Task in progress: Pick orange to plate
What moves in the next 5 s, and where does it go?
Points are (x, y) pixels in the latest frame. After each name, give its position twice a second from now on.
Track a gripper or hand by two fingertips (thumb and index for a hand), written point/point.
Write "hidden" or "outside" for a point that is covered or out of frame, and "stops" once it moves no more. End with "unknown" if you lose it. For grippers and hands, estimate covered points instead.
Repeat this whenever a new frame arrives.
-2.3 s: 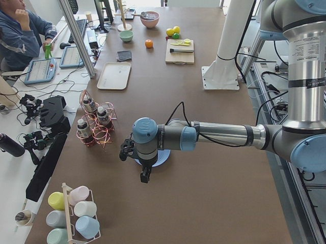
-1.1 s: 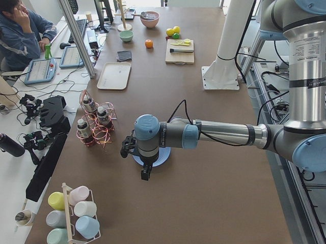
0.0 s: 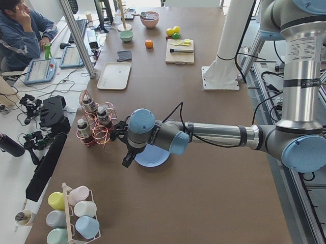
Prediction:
blue plate: (152, 154) (152, 151) (152, 148) (152, 145) (152, 144) (153, 143) (153, 134) (152, 105) (152, 77) (154, 75) (156, 74)
left gripper: (125, 167)/(127, 165) (131, 171)/(133, 169) (137, 176)/(139, 174) (142, 179)/(144, 177) (141, 175)/(143, 173) (140, 172)/(142, 169) (139, 158)/(141, 156) (138, 122)/(140, 120) (138, 85)/(140, 84) (143, 82)/(145, 82) (143, 86)/(145, 87)
hand on the left: (16, 12)/(16, 6) (17, 12)/(18, 6) (18, 12)/(20, 6) (18, 12)/(21, 6) (17, 13)/(20, 9) (15, 14)/(18, 11) (14, 15)/(17, 13) stops

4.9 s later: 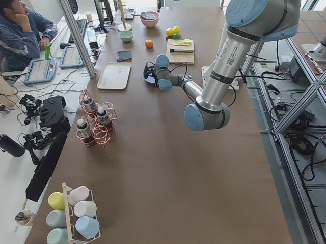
orange: (149, 44) (149, 44) (149, 44) (149, 44) (149, 44) (149, 44) (149, 44) (149, 46) (149, 51) (149, 57) (155, 67)
left gripper: (146, 79)/(148, 80) (134, 104)/(136, 104) (121, 130)/(124, 129) (114, 147)/(119, 146) (117, 153)/(123, 153) (122, 158)/(128, 157) (125, 160)/(131, 159) (125, 161)/(131, 159) (126, 162)/(132, 160) (127, 162)/(133, 160) (129, 164)/(135, 162)
right gripper: (158, 12)/(159, 12) (151, 20)/(153, 19) (145, 27)/(146, 25) (143, 31)/(145, 29) (145, 36)/(146, 34) (147, 42)/(148, 39) (148, 45)/(149, 42) (148, 49)/(149, 45) (147, 53)/(150, 50) (147, 59)/(151, 55) (152, 69)/(156, 65)

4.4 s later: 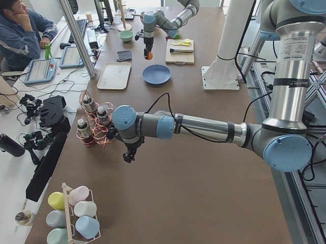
orange: (149, 55) (154, 65) (157, 73) stops
left gripper: (127, 162)/(133, 160) (128, 164)/(134, 162) (130, 165)/(136, 163) (130, 165)/(136, 163) (132, 169)/(138, 166) (134, 173)/(140, 171) (135, 176)/(141, 174) (135, 178)/(141, 176) stops
right gripper: (146, 57)/(150, 54) (151, 68)/(155, 64) (155, 76)/(159, 71) (155, 77)/(159, 72) (149, 57)/(152, 53) (143, 36)/(145, 34) outside outside outside outside outside
hand on the left: (13, 16)/(16, 14) (13, 16)/(16, 14) (13, 16)/(16, 14) (13, 16)/(16, 14) (13, 16)/(16, 14) (13, 16)/(16, 14) (13, 16)/(16, 14) (15, 16)/(18, 13) (18, 16)/(20, 11) (21, 15)/(21, 9) (22, 15)/(22, 9)

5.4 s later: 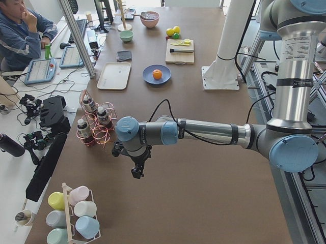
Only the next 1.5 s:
hand on the left: (22, 15)/(23, 10) (28, 26)/(31, 24) (35, 38)/(38, 38) (41, 47)/(44, 50)

